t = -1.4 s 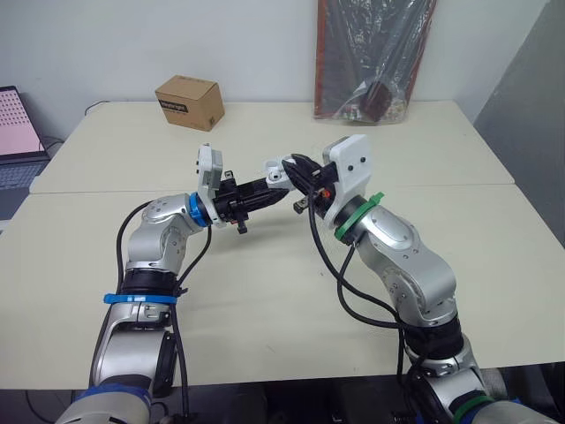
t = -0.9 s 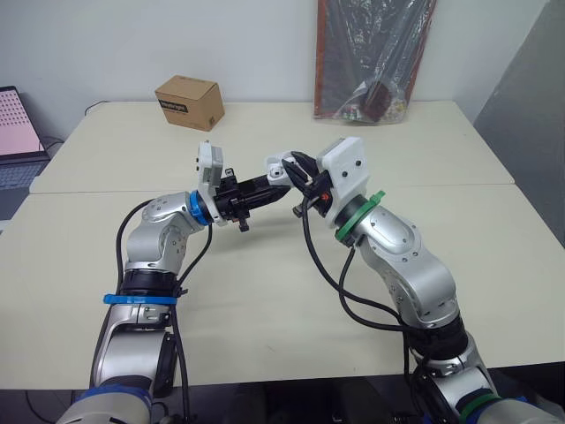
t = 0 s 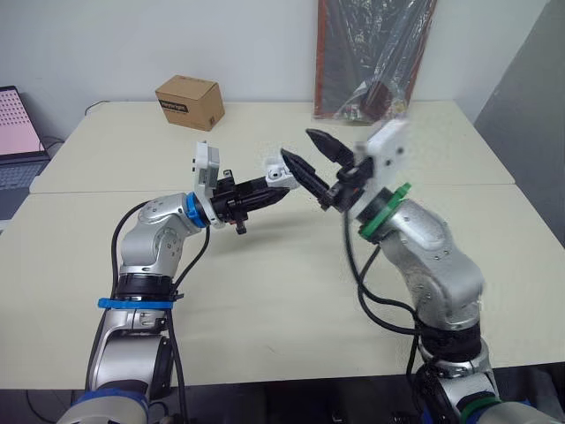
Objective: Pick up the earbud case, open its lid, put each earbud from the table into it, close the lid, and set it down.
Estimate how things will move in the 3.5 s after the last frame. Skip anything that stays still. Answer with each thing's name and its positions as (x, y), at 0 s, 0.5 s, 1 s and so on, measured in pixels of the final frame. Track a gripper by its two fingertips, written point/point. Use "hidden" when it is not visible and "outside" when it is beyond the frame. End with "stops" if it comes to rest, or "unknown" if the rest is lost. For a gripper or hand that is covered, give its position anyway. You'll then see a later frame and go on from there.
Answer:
white earbud case: (282, 172) (283, 185) (286, 193) (283, 201) (286, 198) (291, 215) (287, 226) (279, 226)
white earbud: (275, 173) (274, 185) (276, 193) hidden hidden hidden hidden hidden
white earbud: (290, 170) (290, 182) (294, 191) hidden hidden hidden hidden hidden
left gripper: (290, 188)/(284, 177) (289, 201)/(283, 189) (290, 211)/(285, 198) (288, 214)/(283, 201) (290, 209)/(285, 199) (294, 223)/(290, 215) (290, 233)/(286, 226) (287, 234)/(278, 224)
right gripper: (281, 149)/(305, 130) (314, 164)/(317, 161) (288, 173)/(290, 170) (277, 176)/(279, 172) (312, 181)/(314, 179) (331, 208)/(333, 205) (329, 218)/(332, 216) (326, 220)/(328, 218)

